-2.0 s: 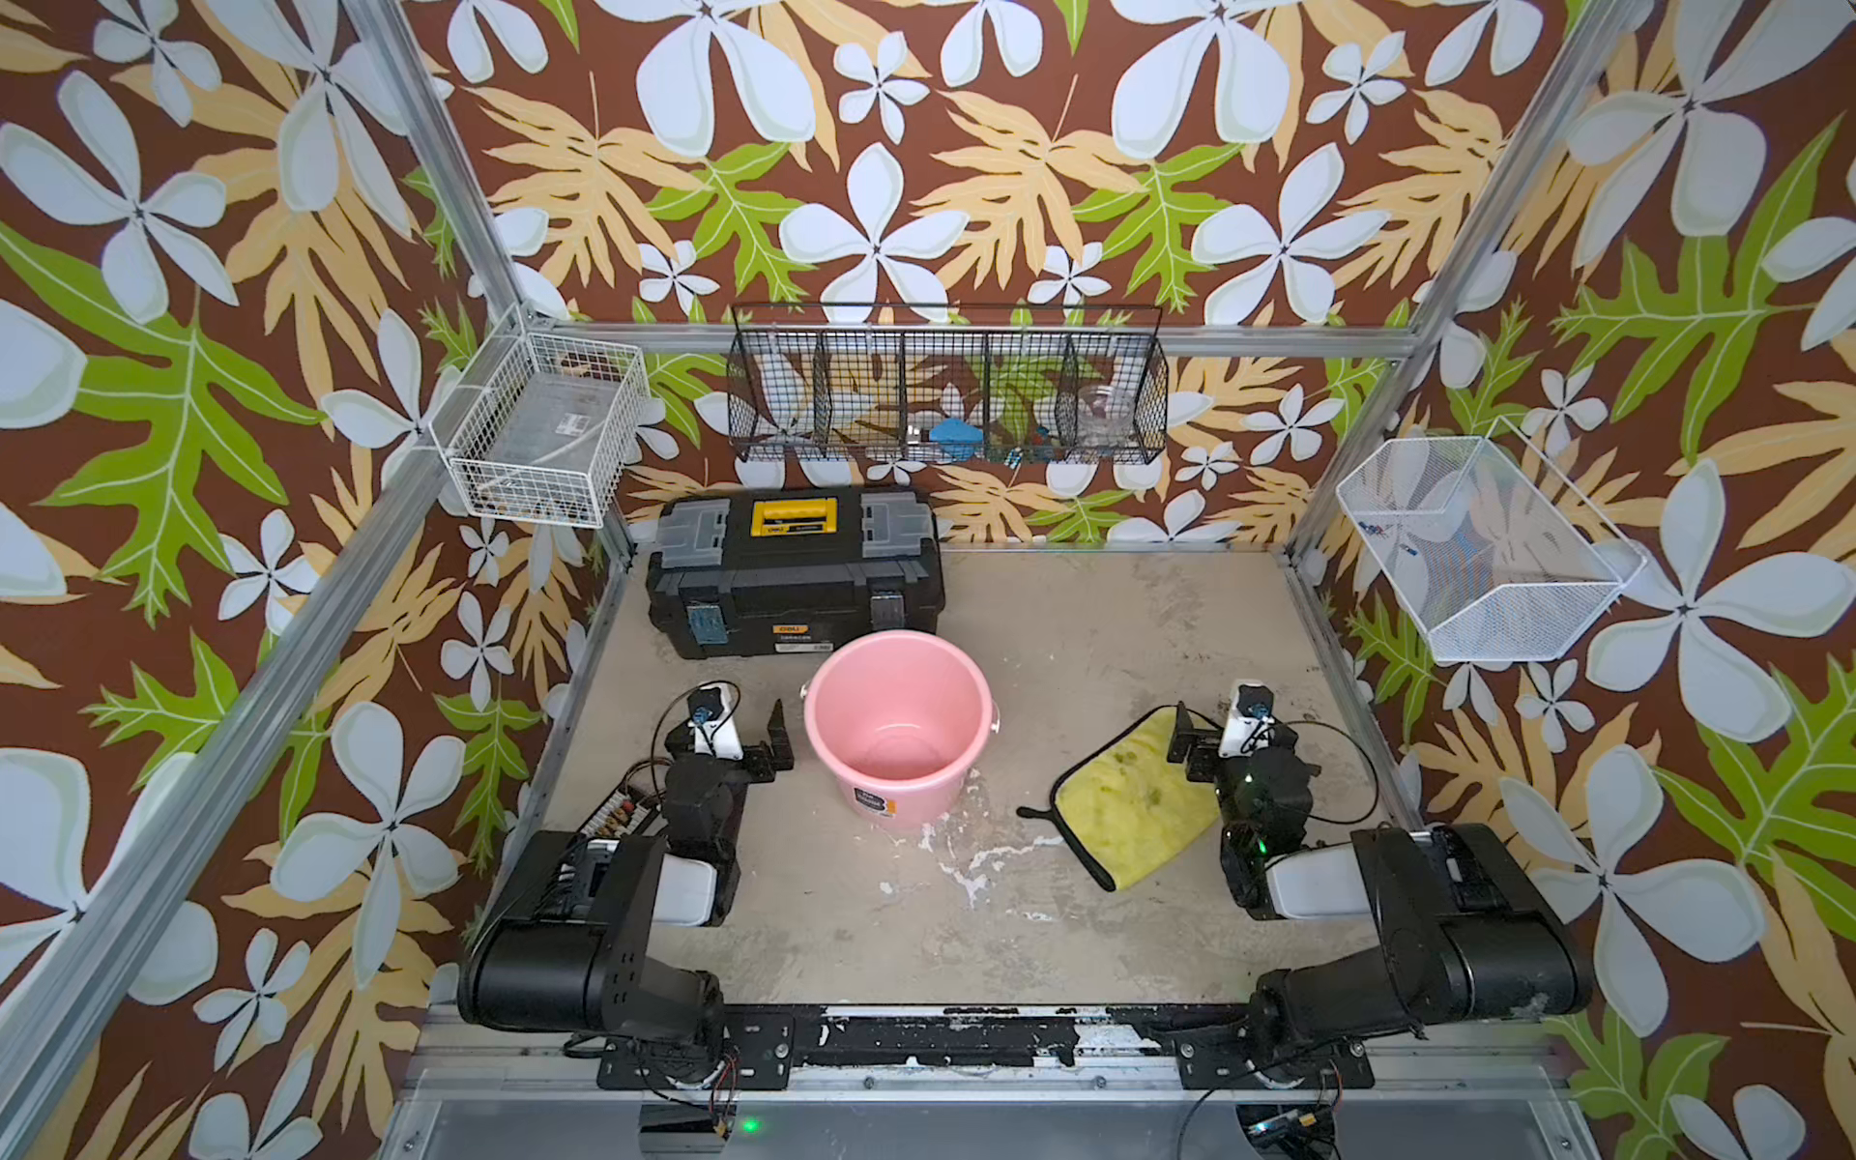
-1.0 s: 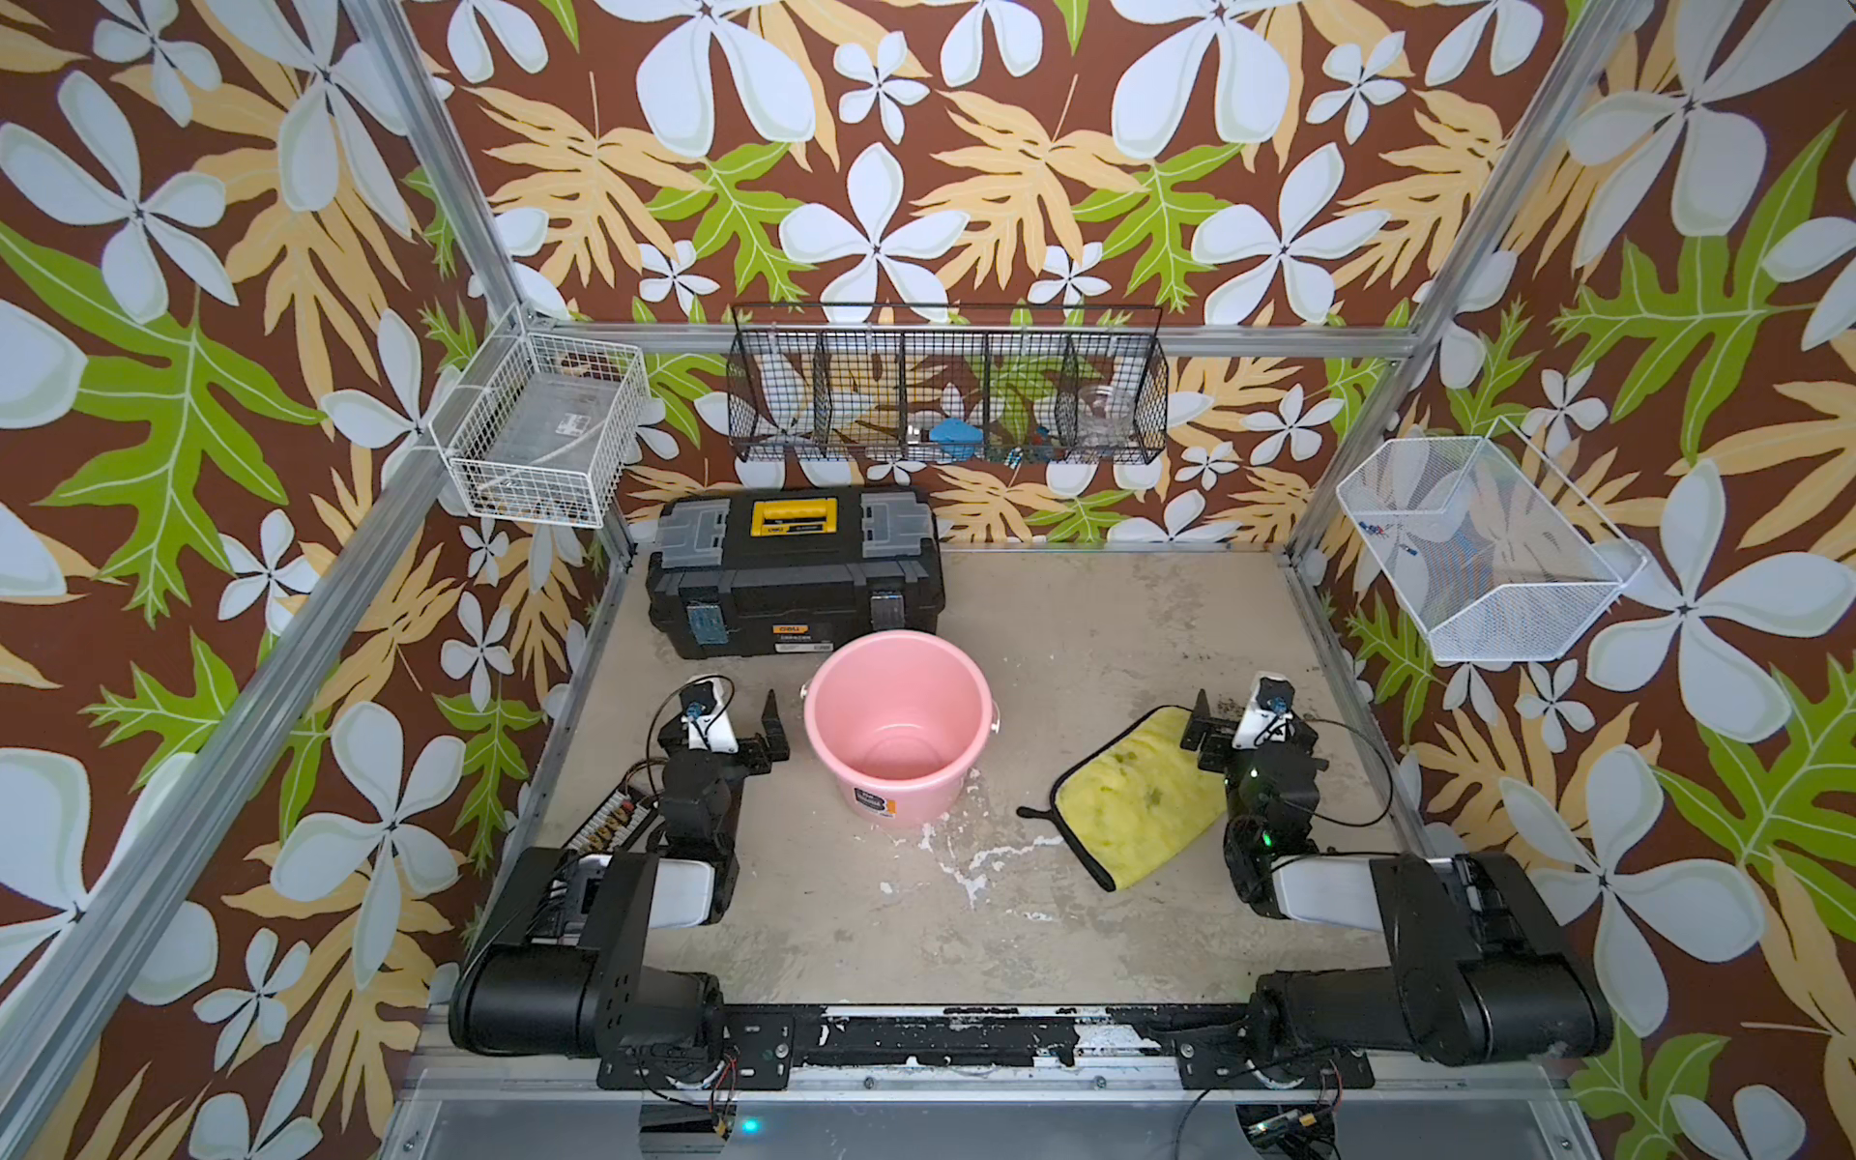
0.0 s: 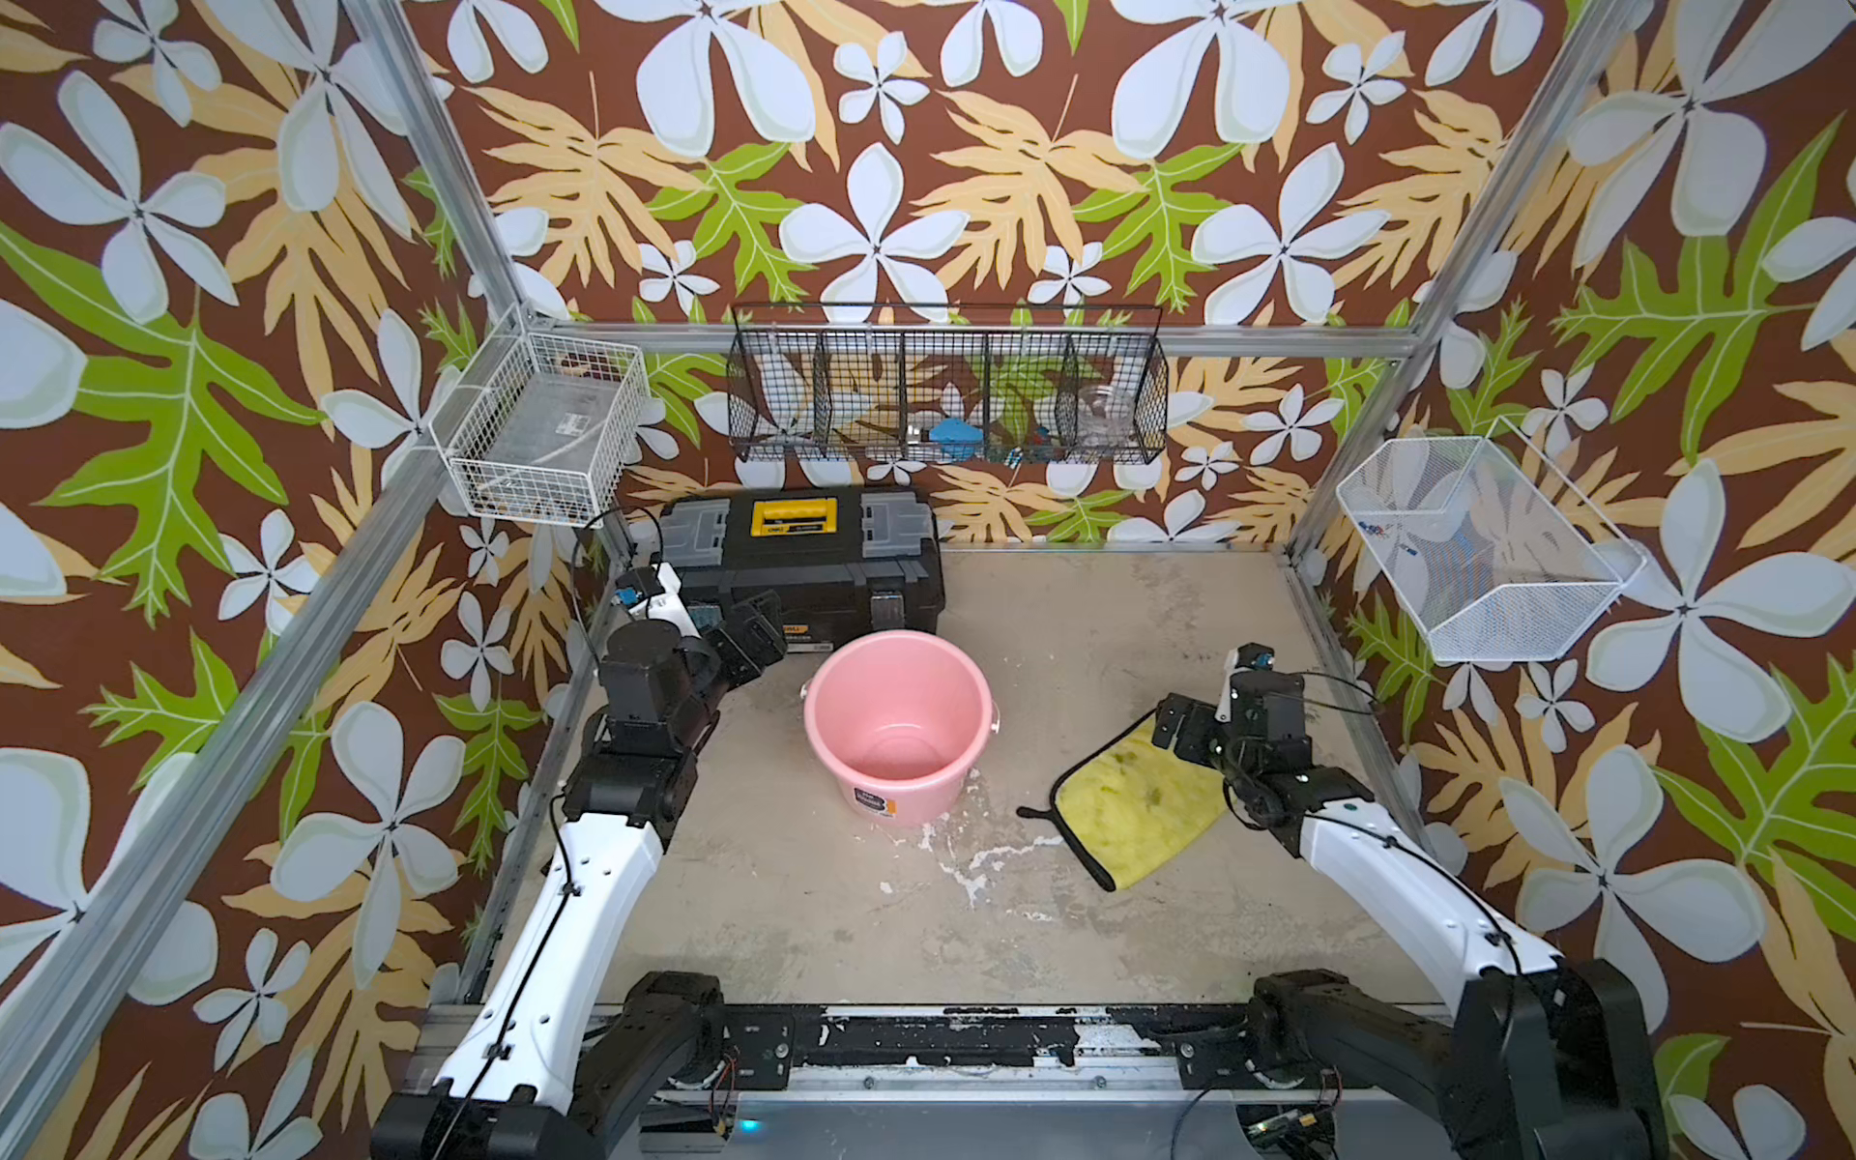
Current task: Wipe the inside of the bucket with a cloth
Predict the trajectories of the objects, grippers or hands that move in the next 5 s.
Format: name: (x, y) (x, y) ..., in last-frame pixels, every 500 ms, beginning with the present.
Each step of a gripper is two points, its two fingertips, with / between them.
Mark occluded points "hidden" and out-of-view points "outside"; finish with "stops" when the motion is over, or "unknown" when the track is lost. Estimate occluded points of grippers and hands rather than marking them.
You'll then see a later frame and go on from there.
yellow cloth: (1134, 797) (1134, 797) (1132, 792) (1123, 772) (1115, 774) (1093, 702) (1079, 664) (1068, 639) stops
robot's left gripper: (712, 629)/(773, 596) (766, 672)/(816, 644) (773, 674)/(822, 650) (780, 690)/(830, 665) (779, 701)/(831, 675) (777, 727)/(830, 697) (787, 765)/(831, 734) (808, 752)/(838, 724) (821, 741)/(841, 719) (831, 737)/(848, 722) (838, 726)/(847, 719)
robot's right gripper: (1159, 708)/(1228, 728) (1124, 767)/(1193, 780) (1120, 791)/(1190, 798) (1126, 773)/(1159, 776) (1128, 780)/(1133, 781) (1097, 693)/(1101, 693) (1084, 606)/(1087, 605) (1073, 601)/(1075, 600) stops

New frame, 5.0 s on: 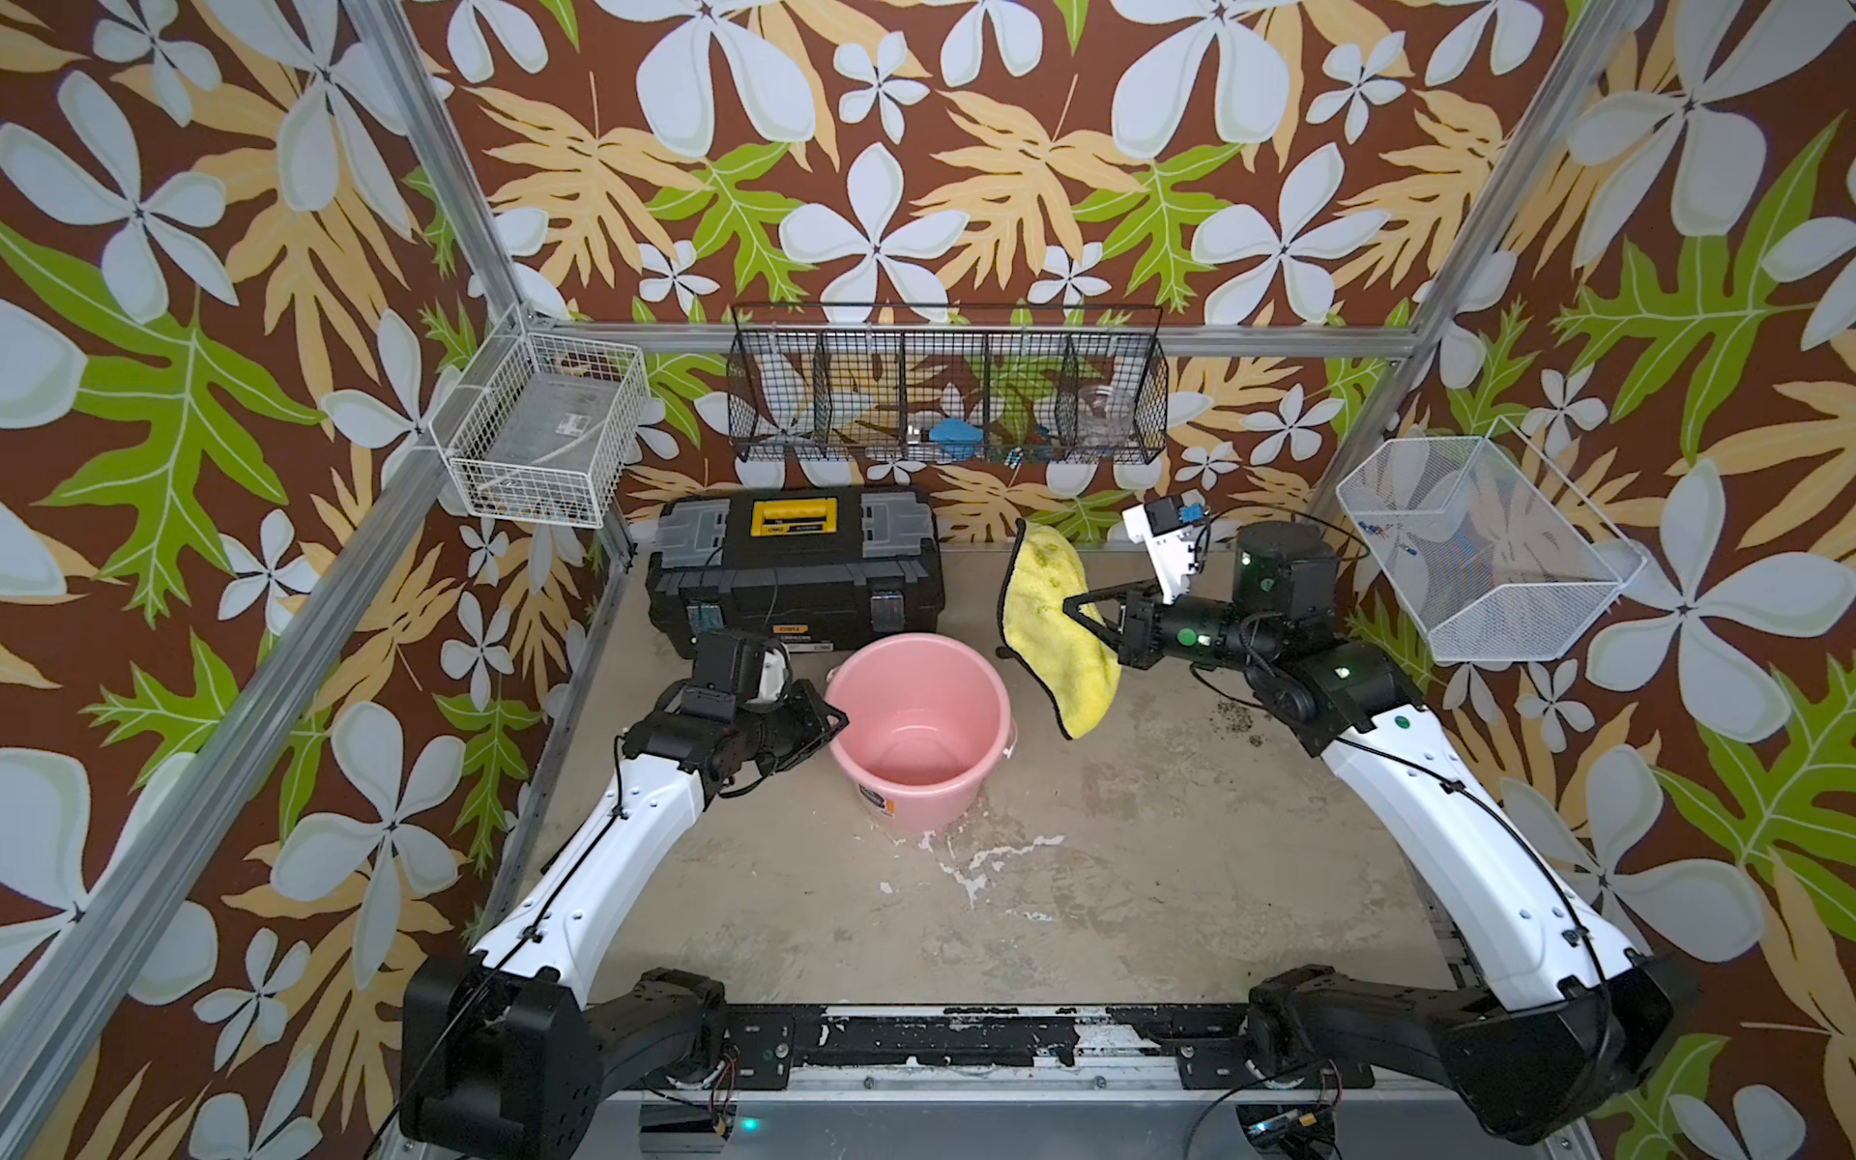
yellow cloth: (1058, 629) (989, 671) (932, 706) (923, 713) (916, 727) (912, 750) (903, 769) (890, 785) (879, 763) (916, 769) (927, 774)
robot's right gripper: (1063, 607)/(1066, 605) (994, 634)/(997, 631) (927, 696)/(931, 692) (919, 704)/(923, 700) (919, 719)/(924, 715) (917, 716)/(921, 712) (904, 774)/(908, 770) (874, 818)/(878, 815) (871, 770)/(875, 767) (915, 747)/(920, 743) (928, 754)/(932, 750)

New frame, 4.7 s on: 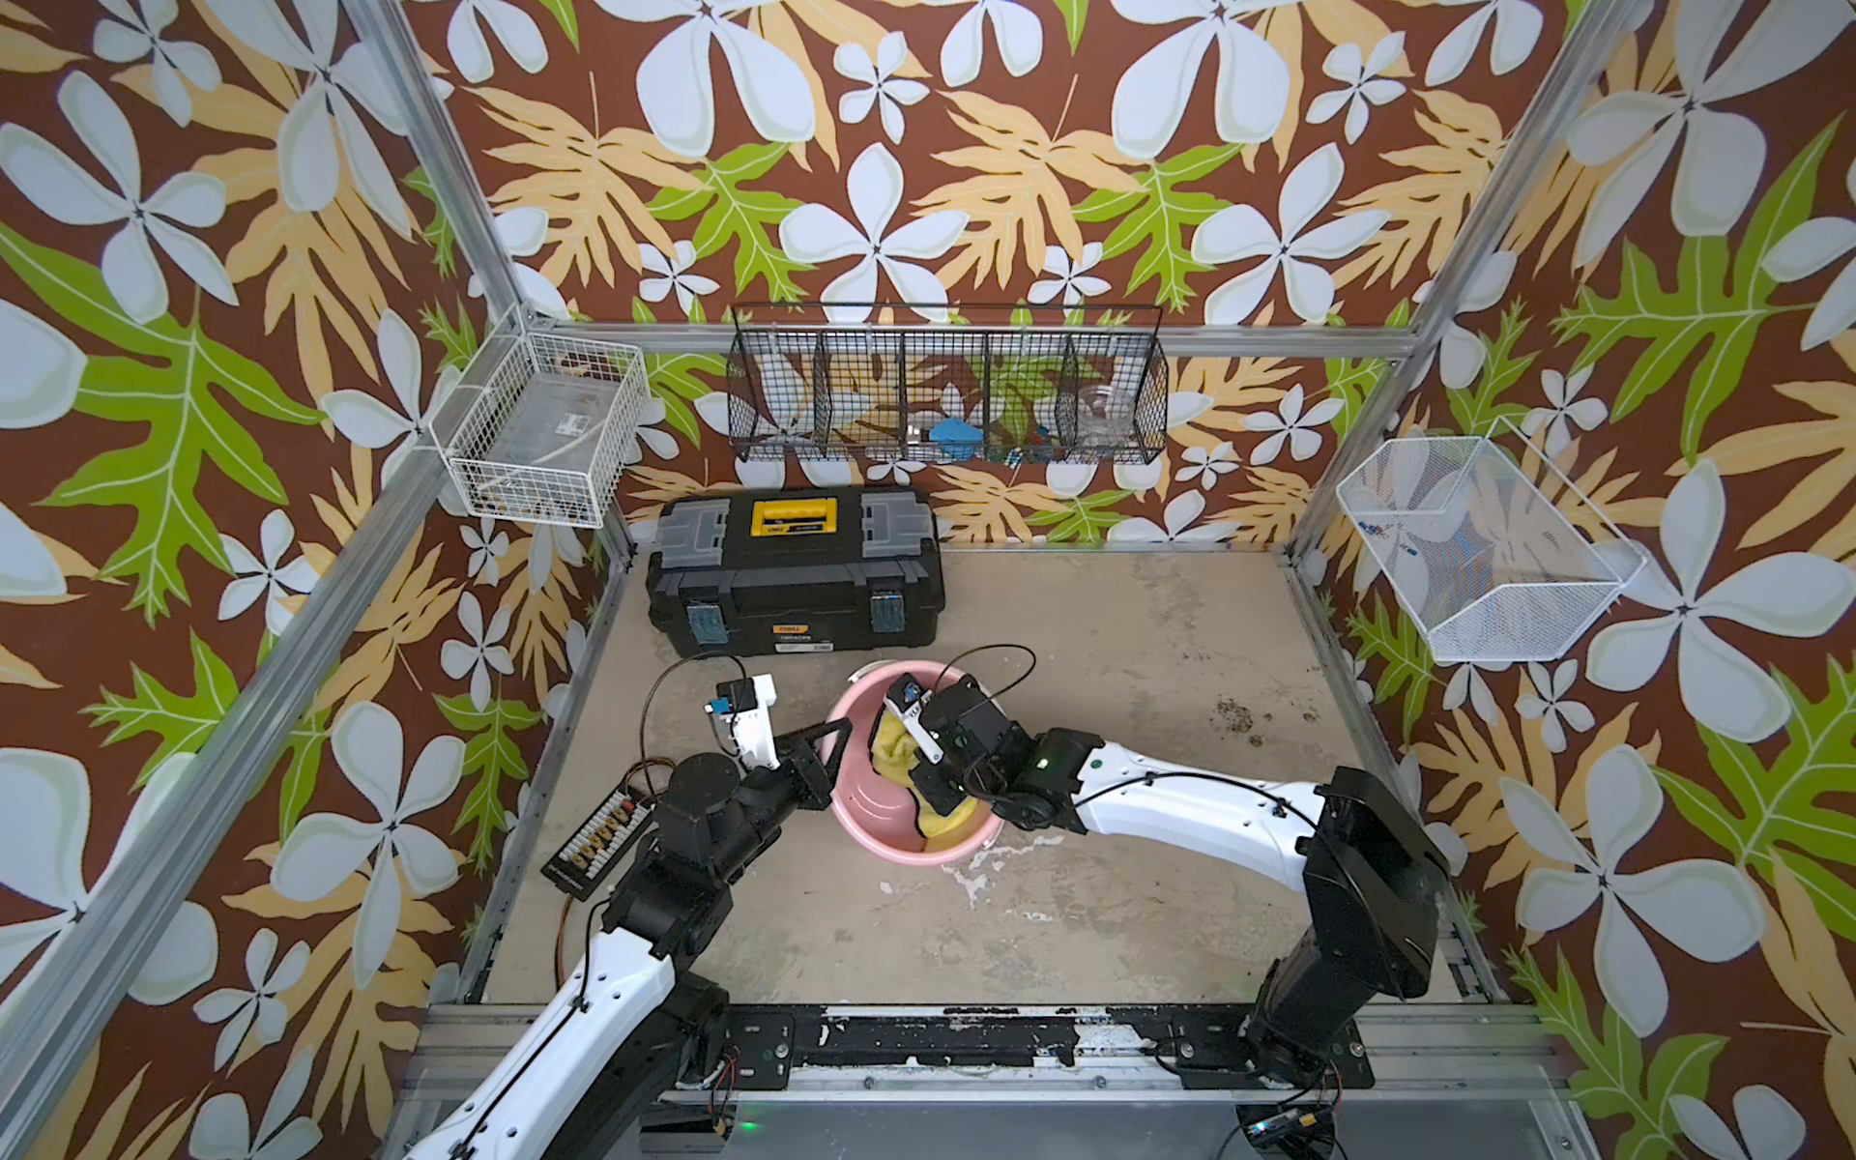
pink bucket: (919, 763) (912, 746) (910, 733) (906, 745) (910, 747) (917, 746) (924, 746) (933, 748) (934, 746) (911, 737) (896, 723)
yellow cloth: (931, 771) (924, 775) (919, 773) (896, 781) (897, 770) (906, 753) (916, 739) (930, 740) (936, 746) (928, 763) (902, 744)
robot's right gripper: (919, 754)/(924, 750) (921, 745)/(925, 741) (922, 750)/(926, 746) (896, 791)/(899, 787) (883, 818)/(886, 815) (878, 742)/(881, 740) (911, 703)/(915, 701) (924, 699)/(929, 696) (926, 701)/(931, 699) (942, 750)/(946, 745) (919, 744)/(923, 740)

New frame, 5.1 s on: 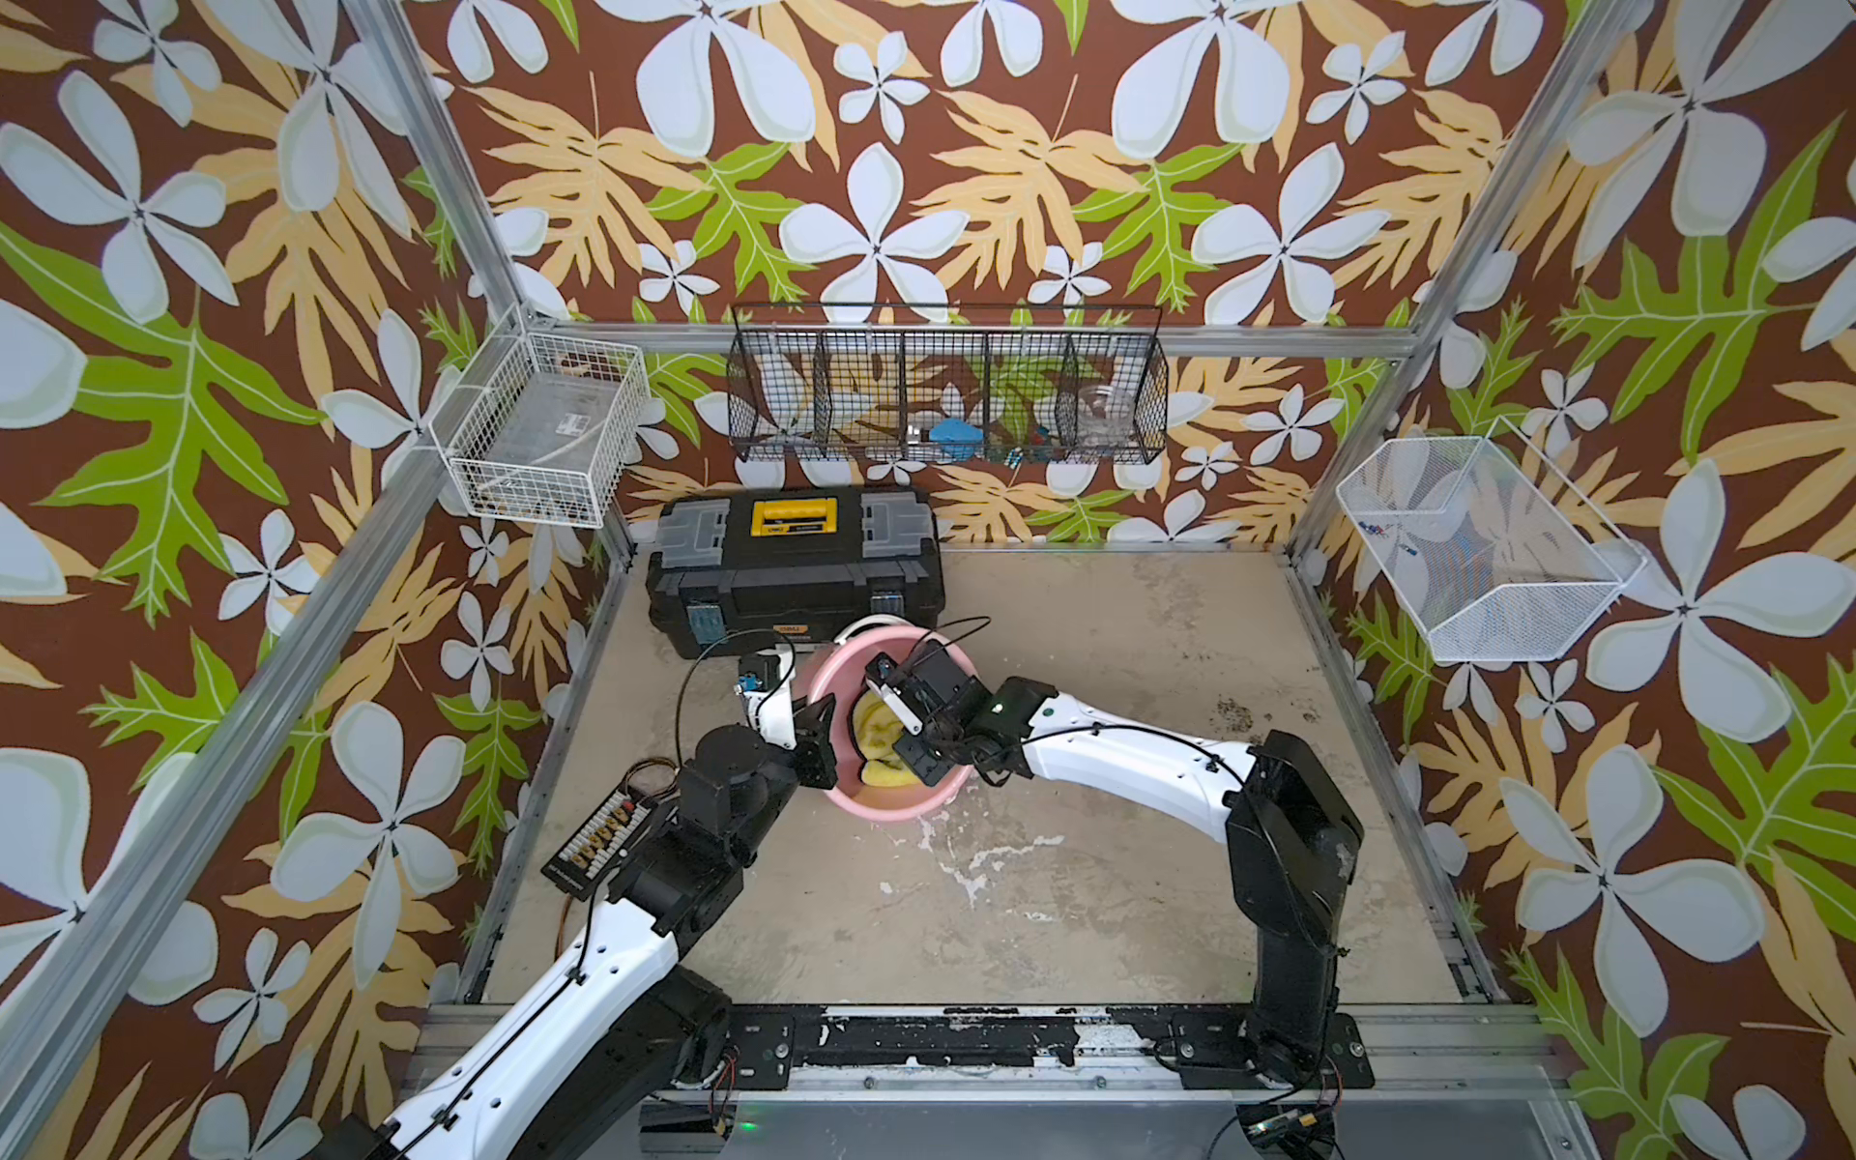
pink bucket: (893, 719) (908, 717) (915, 711) (906, 711) (840, 719) (781, 724) (781, 741) (802, 743) (815, 754) (815, 757) (795, 734)
yellow cloth: (896, 739) (894, 739) (895, 745) (900, 753) (879, 755) (858, 754) (874, 740) (893, 741) (912, 761) (902, 783) (887, 751)
robot's left gripper: (823, 696)/(834, 697) (831, 697)/(842, 697) (840, 699)/(849, 698) (847, 711)/(854, 710) (857, 694)/(864, 693) (853, 712)/(856, 711) (860, 720)/(863, 719) (881, 723)/(883, 722) (896, 740)/(898, 739) (891, 740)/(893, 740) (870, 751)/(889, 744)
robot's right gripper: (916, 739)/(920, 735) (911, 716)/(915, 713) (884, 707)/(889, 705) (875, 714)/(880, 712) (847, 757)/(852, 755) (831, 728)/(836, 726) (860, 706)/(864, 705) (874, 698)/(878, 697) (902, 713)/(906, 711) (890, 743)/(894, 742) (874, 731)/(878, 730)

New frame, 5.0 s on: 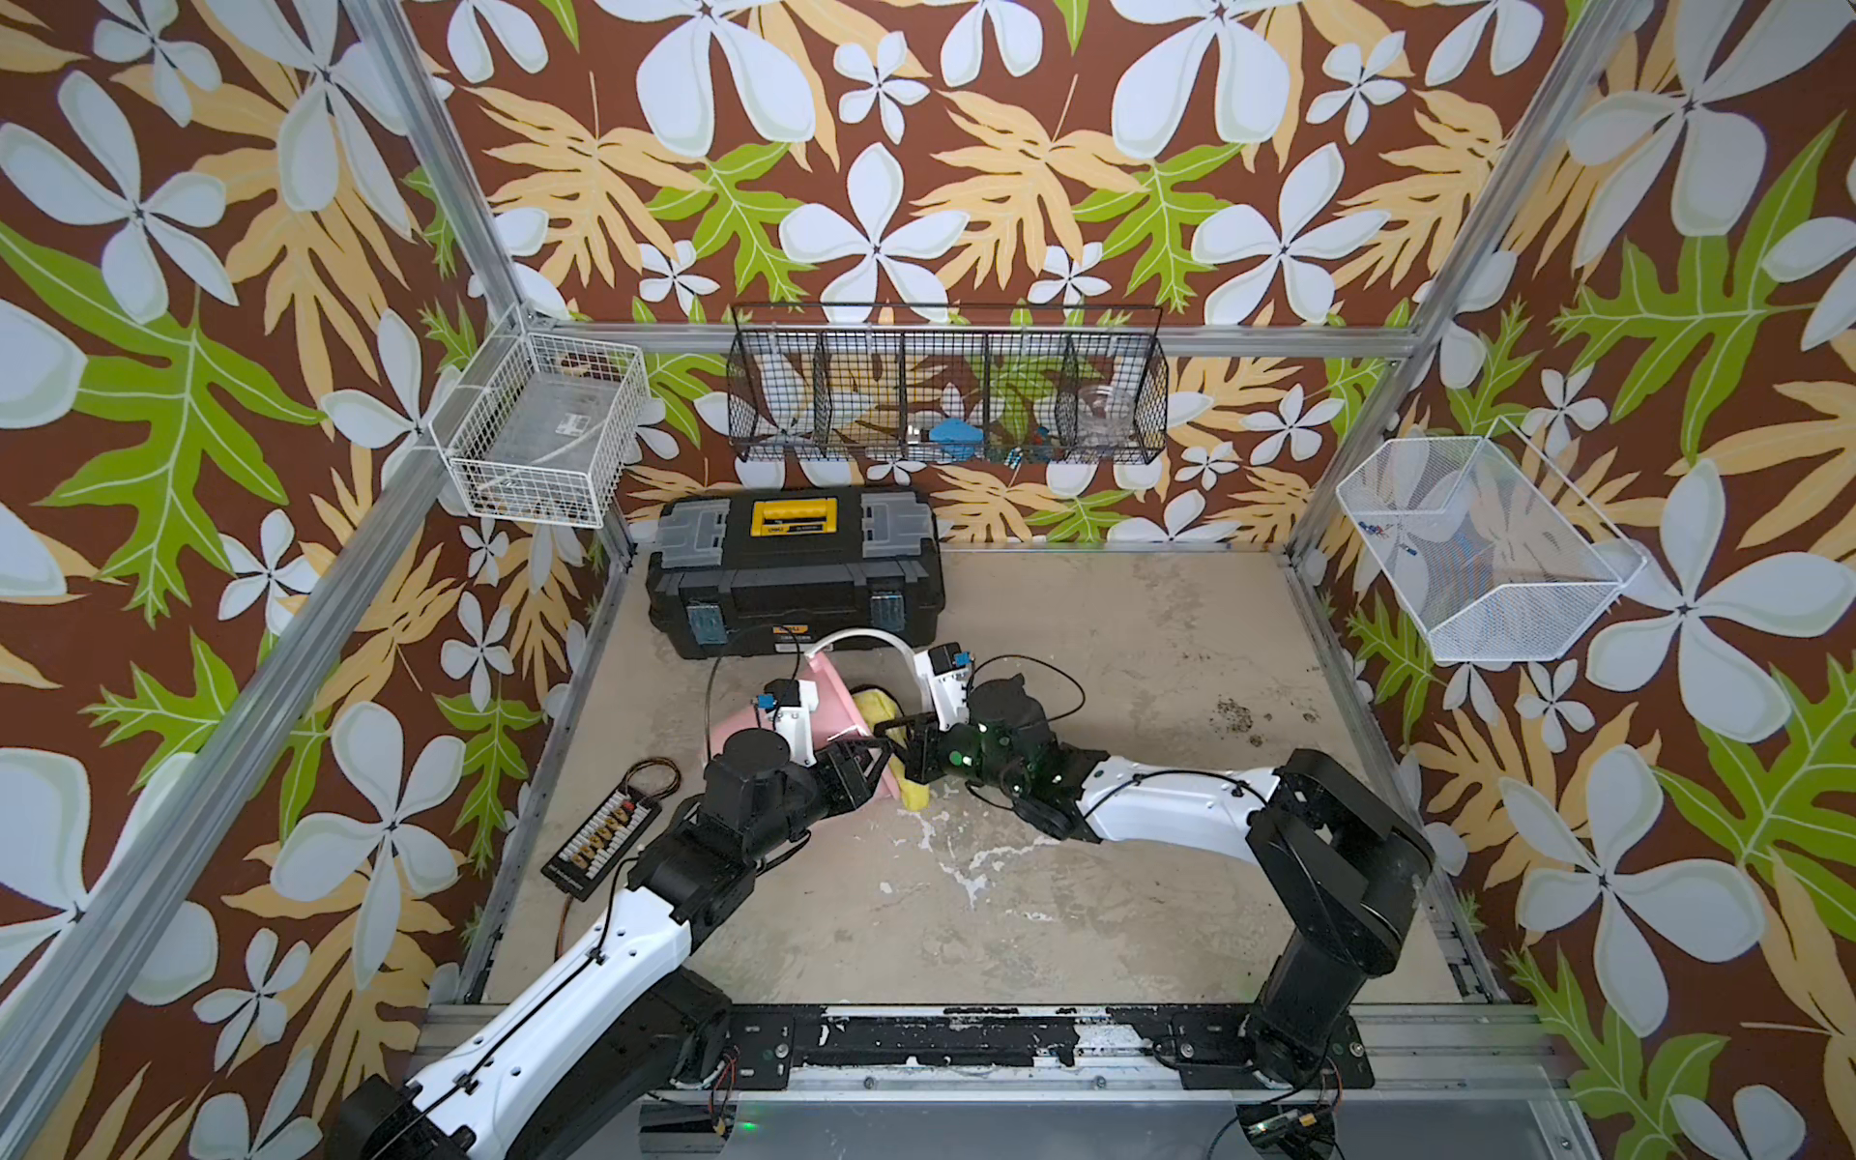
pink bucket: (795, 734) (801, 723) (808, 713) (821, 699) (819, 687) (841, 684) (884, 695) (927, 711) (935, 714) (927, 719) (918, 724)
yellow cloth: (887, 751) (874, 763) (861, 775) (864, 782) (869, 783) (880, 754) (901, 722) (929, 715) (952, 714) (927, 729) (901, 745)
robot's left gripper: (870, 751)/(889, 744) (851, 746)/(878, 735) (817, 739)/(853, 722) (804, 714)/(841, 704) (779, 707)/(818, 699) (784, 691)/(795, 689) (810, 721)/(820, 718) (861, 736)/(870, 733) (862, 748)/(871, 745) (848, 761)/(857, 758) (849, 756)/(858, 753)
robot's right gripper: (874, 731)/(878, 730) (862, 745)/(866, 744) (832, 760)/(835, 759) (839, 774)/(842, 772) (847, 769)/(851, 767) (866, 752)/(870, 750) (898, 667)/(903, 666) (928, 697)/(933, 694) (931, 697)/(935, 694) (926, 726)/(931, 723) (883, 764)/(888, 761)

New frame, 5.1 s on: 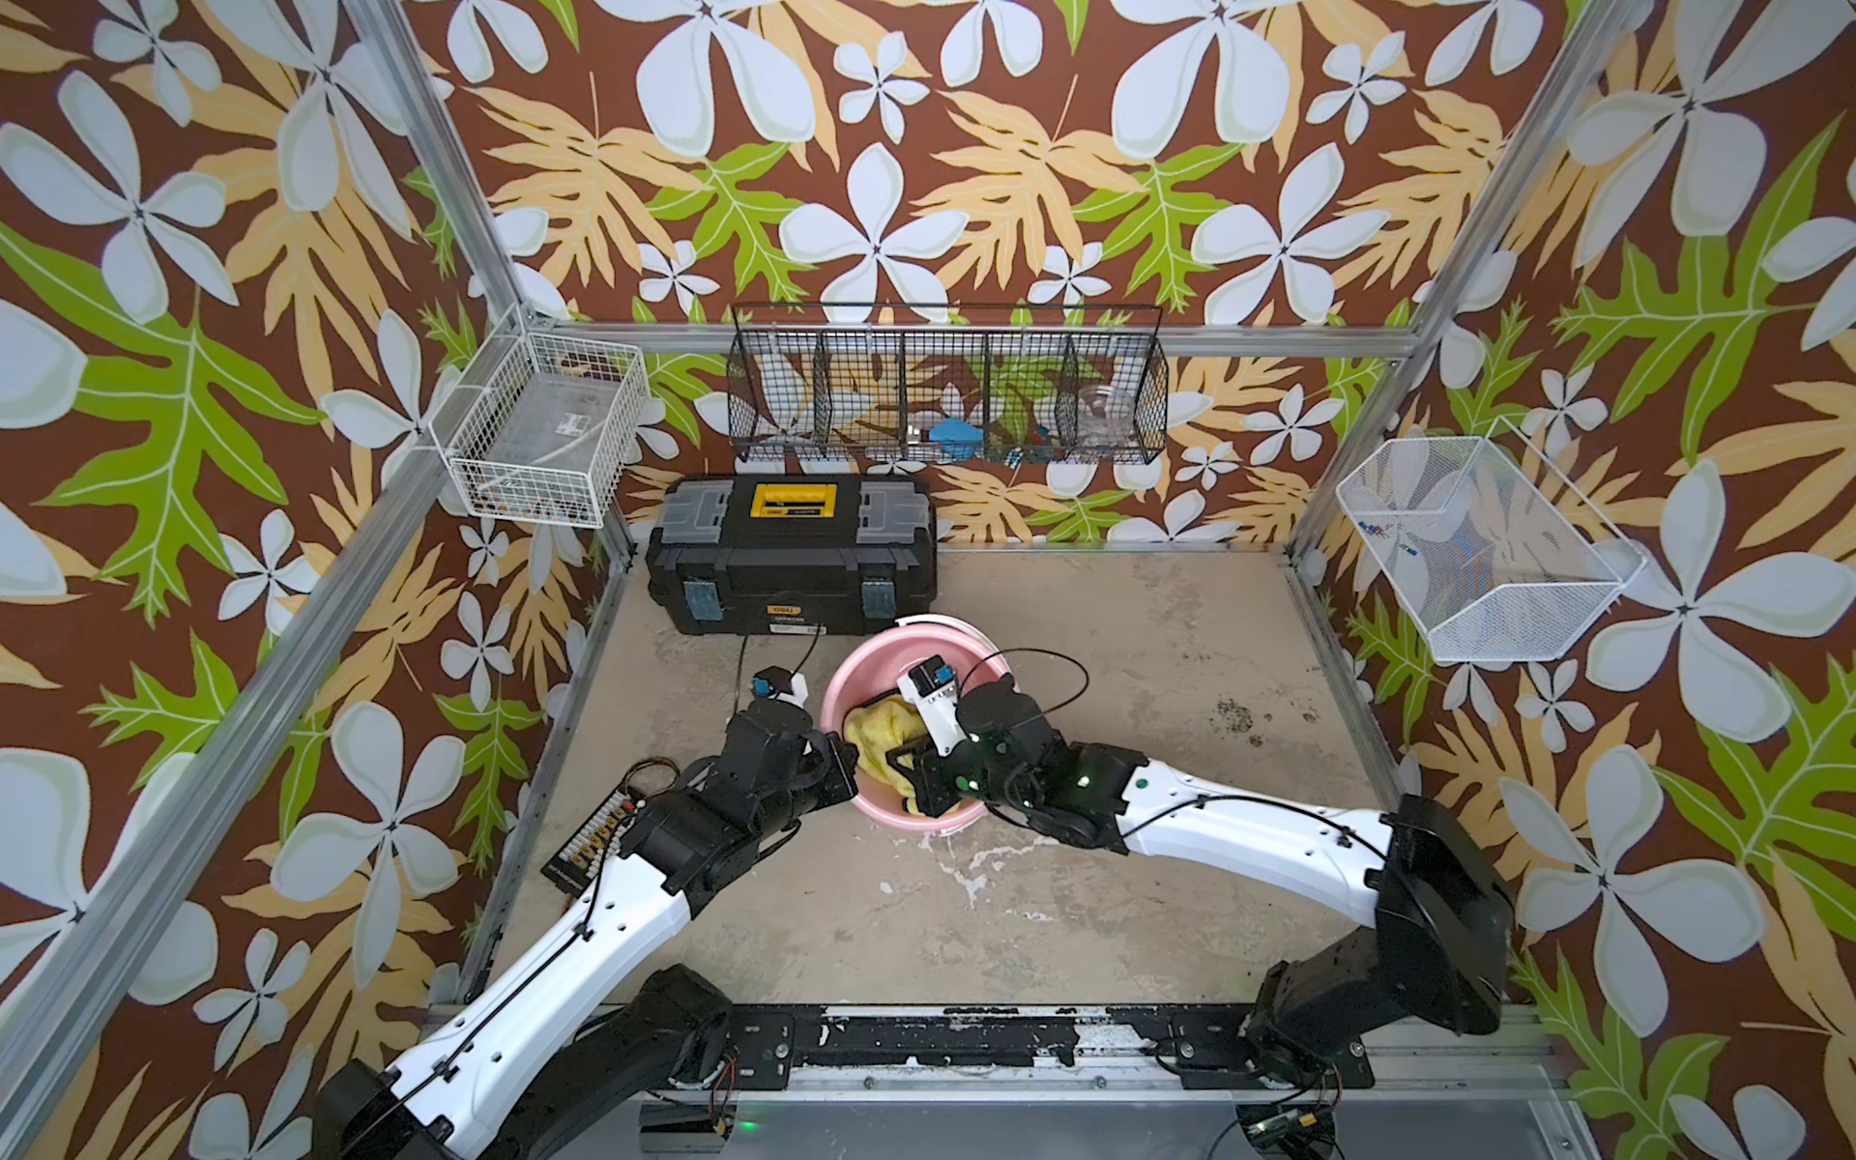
pink bucket: (916, 725) (914, 716) (942, 719) (942, 716) (936, 704) (929, 691) (922, 679) (931, 673) stops
yellow cloth: (896, 748) (934, 731) (916, 725) (911, 710) (923, 697) (936, 683) (948, 670) (948, 644) (971, 650) (942, 680) (925, 699)
robot's left gripper: (847, 753)/(856, 750) (846, 750)/(854, 747) (872, 759)/(880, 755) (878, 766)/(886, 761) (869, 748)/(876, 744) (865, 732)/(875, 728) (846, 713)/(856, 709) (853, 705)/(863, 702) (849, 692)/(859, 689) stops
robot's right gripper: (887, 760)/(891, 757) (932, 711)/(937, 709) (896, 706)/(901, 704) (892, 677)/(897, 675) (916, 626)/(923, 625) (939, 626)/(945, 624) (967, 653)/(973, 651) (953, 629)/(959, 626) (980, 618)/(985, 615) (967, 689)/(973, 686) (928, 713)/(933, 710)

